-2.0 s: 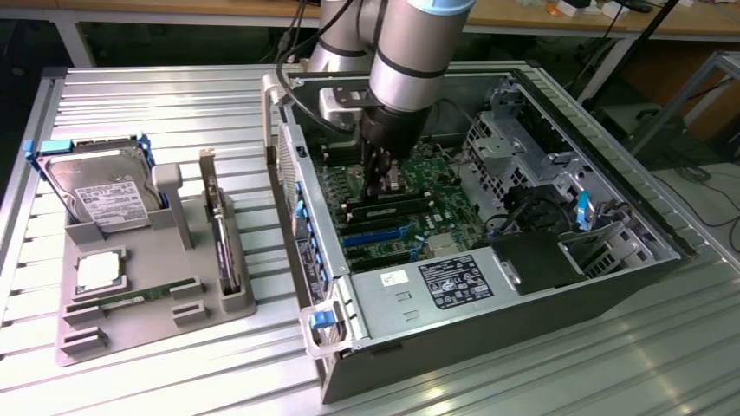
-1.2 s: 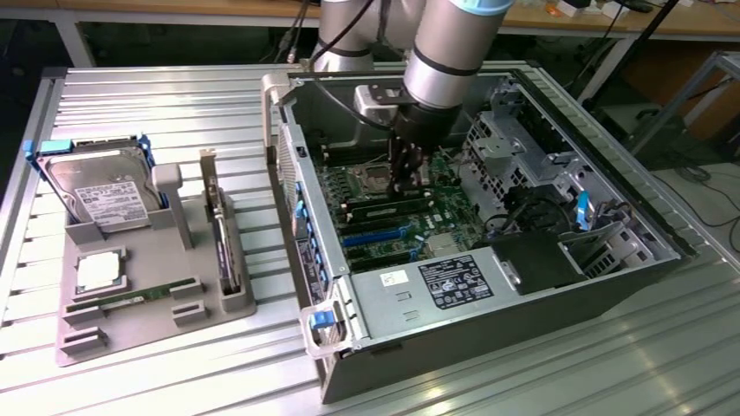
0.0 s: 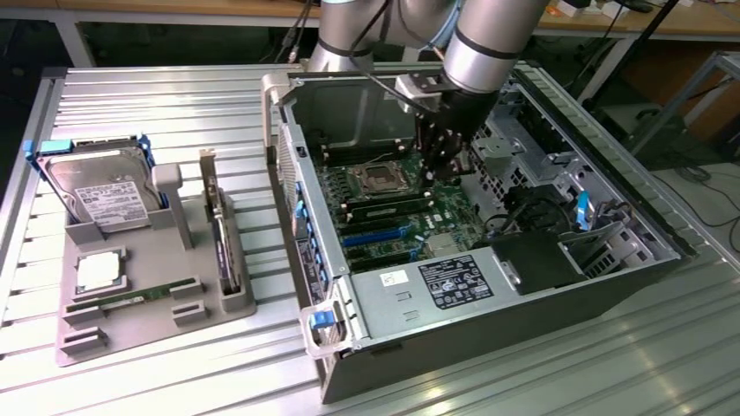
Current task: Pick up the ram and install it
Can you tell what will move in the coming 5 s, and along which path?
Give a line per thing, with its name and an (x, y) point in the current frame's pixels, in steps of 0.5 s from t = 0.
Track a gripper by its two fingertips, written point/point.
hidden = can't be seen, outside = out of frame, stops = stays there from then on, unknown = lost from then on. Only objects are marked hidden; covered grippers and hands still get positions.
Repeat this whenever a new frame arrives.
black robot gripper: (421, 186)/(423, 185) (432, 174)/(435, 173) (439, 166)/(443, 165) (439, 166)/(443, 165) (439, 166)/(443, 165) (439, 166)/(442, 165) (438, 166)/(441, 165) stops

